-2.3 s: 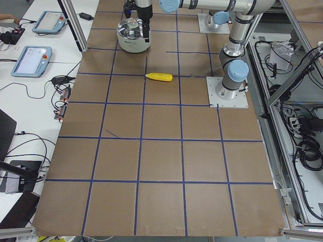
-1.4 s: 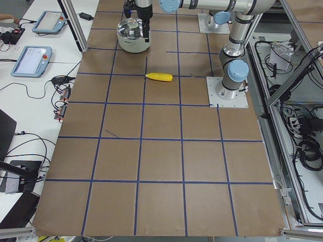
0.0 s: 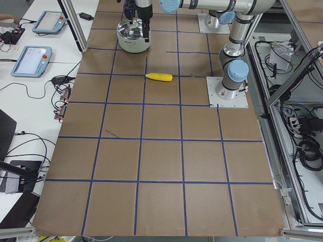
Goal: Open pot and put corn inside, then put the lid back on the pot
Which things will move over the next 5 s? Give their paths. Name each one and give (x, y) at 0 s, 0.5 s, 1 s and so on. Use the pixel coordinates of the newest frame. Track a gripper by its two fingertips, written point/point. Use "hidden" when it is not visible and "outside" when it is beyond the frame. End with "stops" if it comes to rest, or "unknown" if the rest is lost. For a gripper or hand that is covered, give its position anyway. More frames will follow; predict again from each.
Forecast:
glass pot lid: (132, 28) (132, 28) (132, 28) (132, 28) (133, 27) (134, 21) (135, 11) (136, 1) (138, 1) (139, 0) hidden
yellow corn cob: (159, 77) (159, 77) (159, 77) (159, 77) (159, 77) (159, 77) (159, 77) (159, 77) (159, 78) (159, 78) (154, 71)
right gripper: (147, 42)/(147, 38) (147, 42)/(147, 38) (147, 42)/(147, 38) (148, 43)/(148, 39) (148, 43)/(148, 39) (151, 51)/(151, 47) (156, 63)/(156, 59) (160, 75)/(160, 70) (160, 78)/(160, 73) (159, 81)/(159, 76) (154, 75)/(154, 71)

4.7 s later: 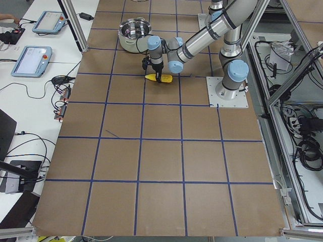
glass pot lid: (140, 0) hidden hidden hidden hidden hidden hidden hidden hidden (133, 23) (133, 26)
yellow corn cob: (159, 78) (152, 67) (144, 55) (137, 38) (132, 25) (133, 30) (134, 35) stops
right gripper: (159, 83)/(159, 78) (151, 71)/(151, 67) (143, 59)/(143, 55) (137, 42)/(137, 39) (132, 29)/(132, 25) (131, 31)/(132, 28) (131, 33)/(132, 30) (131, 34)/(131, 30) (134, 34)/(134, 30) (146, 37)/(146, 33) (151, 40)/(151, 36)

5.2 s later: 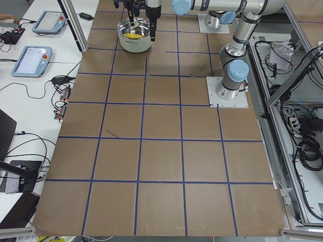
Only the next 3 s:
left gripper: (132, 26)/(133, 22) (131, 22)/(132, 19) (131, 18)/(131, 15) (130, 15)/(131, 13) stops

